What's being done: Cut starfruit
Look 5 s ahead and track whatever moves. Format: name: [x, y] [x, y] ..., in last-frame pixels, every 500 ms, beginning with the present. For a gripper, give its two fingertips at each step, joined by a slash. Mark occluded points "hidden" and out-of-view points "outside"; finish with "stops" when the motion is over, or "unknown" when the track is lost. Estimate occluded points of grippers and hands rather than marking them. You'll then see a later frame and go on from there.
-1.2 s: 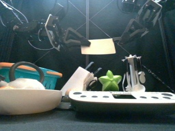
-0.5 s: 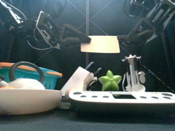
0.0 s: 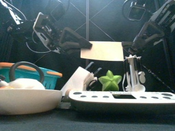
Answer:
toy cleaver with dark handle: [105, 51] [108, 54] [108, 56] [108, 58] [108, 59] [108, 59] [108, 60] [108, 58] [108, 57] [108, 59] [108, 62]
left gripper: [92, 46]/[90, 46] [94, 50]/[92, 51] [94, 52]/[92, 53] [94, 54]/[92, 55] [94, 55]/[92, 56] [94, 56]/[92, 57] [94, 56]/[92, 57] [94, 55]/[92, 56] [94, 54]/[92, 55] [94, 56]/[92, 57] [94, 59]/[92, 60]
right gripper: [132, 48]/[129, 51] [138, 51]/[132, 54] [138, 52]/[133, 55] [139, 54]/[134, 57] [139, 55]/[135, 58] [139, 56]/[135, 59] [139, 56]/[135, 59] [139, 54]/[135, 58] [138, 52]/[134, 56] [139, 54]/[135, 57] [140, 57]/[135, 60]

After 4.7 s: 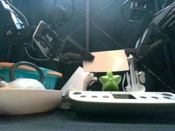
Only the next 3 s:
toy cleaver with dark handle: [109, 60] [108, 63] [108, 67] [108, 70] [108, 72] [107, 76] [106, 80]
green toy starfruit half: [110, 81] [110, 82] [110, 82] [110, 82] [110, 82] [120, 90] [133, 101]
left gripper: [94, 58]/[92, 59] [94, 60]/[92, 61] [94, 63]/[92, 64] [94, 66]/[92, 66] [93, 67]/[91, 68] [92, 72]/[91, 73] [91, 78]/[89, 78]
right gripper: [139, 54]/[135, 58] [140, 59]/[136, 62] [141, 63]/[136, 66] [142, 67]/[137, 70] [142, 70]/[137, 73] [142, 73]/[137, 76] [141, 75]/[137, 77]

